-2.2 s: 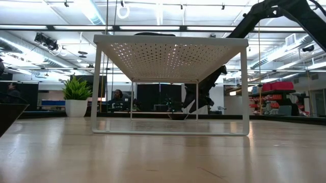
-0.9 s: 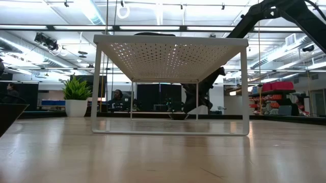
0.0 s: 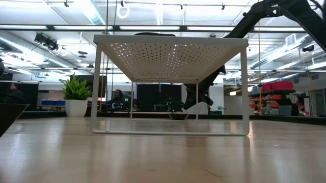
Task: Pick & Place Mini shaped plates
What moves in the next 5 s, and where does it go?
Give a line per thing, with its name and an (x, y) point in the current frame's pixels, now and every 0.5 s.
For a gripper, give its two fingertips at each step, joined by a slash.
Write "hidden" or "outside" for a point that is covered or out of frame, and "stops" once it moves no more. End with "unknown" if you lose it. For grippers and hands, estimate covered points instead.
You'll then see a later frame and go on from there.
robot's right gripper: (185, 109)/(185, 109) (184, 104)/(186, 105) (184, 108)/(191, 113) (183, 110)/(190, 114) (184, 112)/(190, 115) (184, 112)/(189, 115) (184, 112)/(188, 115) (184, 112)/(189, 115) (184, 113)/(189, 116) (181, 116)/(186, 119) (181, 116)/(183, 118)

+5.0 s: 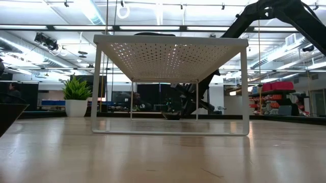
black rounded mini dish: (172, 116) (172, 115) (171, 114) (175, 109) (178, 92) (181, 70) (178, 54) (174, 38) (165, 19) (159, 8) (159, 9)
robot's right gripper: (181, 116)/(183, 118) (181, 117)/(182, 117) (181, 116)/(181, 116) (183, 110)/(184, 110) (187, 92)/(187, 92) (191, 72)/(192, 72) (187, 59)/(187, 59) (179, 48)/(180, 48) (176, 29)/(176, 30) (180, 12)/(180, 12) (179, 13)/(180, 13)

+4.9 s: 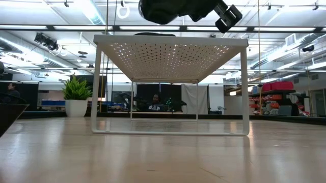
black rounded mini dish: (159, 10) (157, 4) (148, 10) (157, 24) (151, 16) (150, 26) (150, 28) (151, 31) (151, 34) (151, 36) (151, 38)
robot's right gripper: (179, 14)/(179, 14) (176, 4)/(176, 4) (164, 12)/(164, 12) (174, 28)/(174, 29) (167, 19)/(167, 19) (165, 31)/(165, 32) (166, 33)/(167, 33) (164, 31)/(169, 35) (162, 27)/(172, 34) (172, 28)/(181, 35) (175, 30)/(182, 37)

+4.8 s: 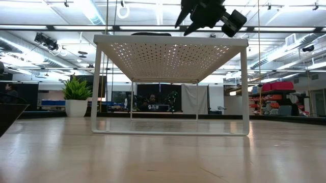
robot's right gripper: (175, 28)/(184, 34) (178, 25)/(184, 32) outside outside outside outside outside outside outside outside outside

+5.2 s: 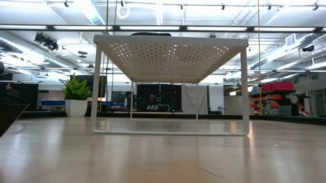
robot's left gripper: outside outside outside outside outside (75, 0)/outside (73, 1)/outside outside outside outside outside

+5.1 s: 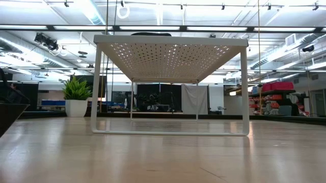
black angular mini dish: (6, 118) (6, 118) (6, 118) (6, 118) (7, 118) (7, 118) (5, 116) (2, 113) hidden (5, 63) (23, 20)
robot's left gripper: outside outside outside outside outside outside outside outside outside outside (27, 23)/(27, 23)

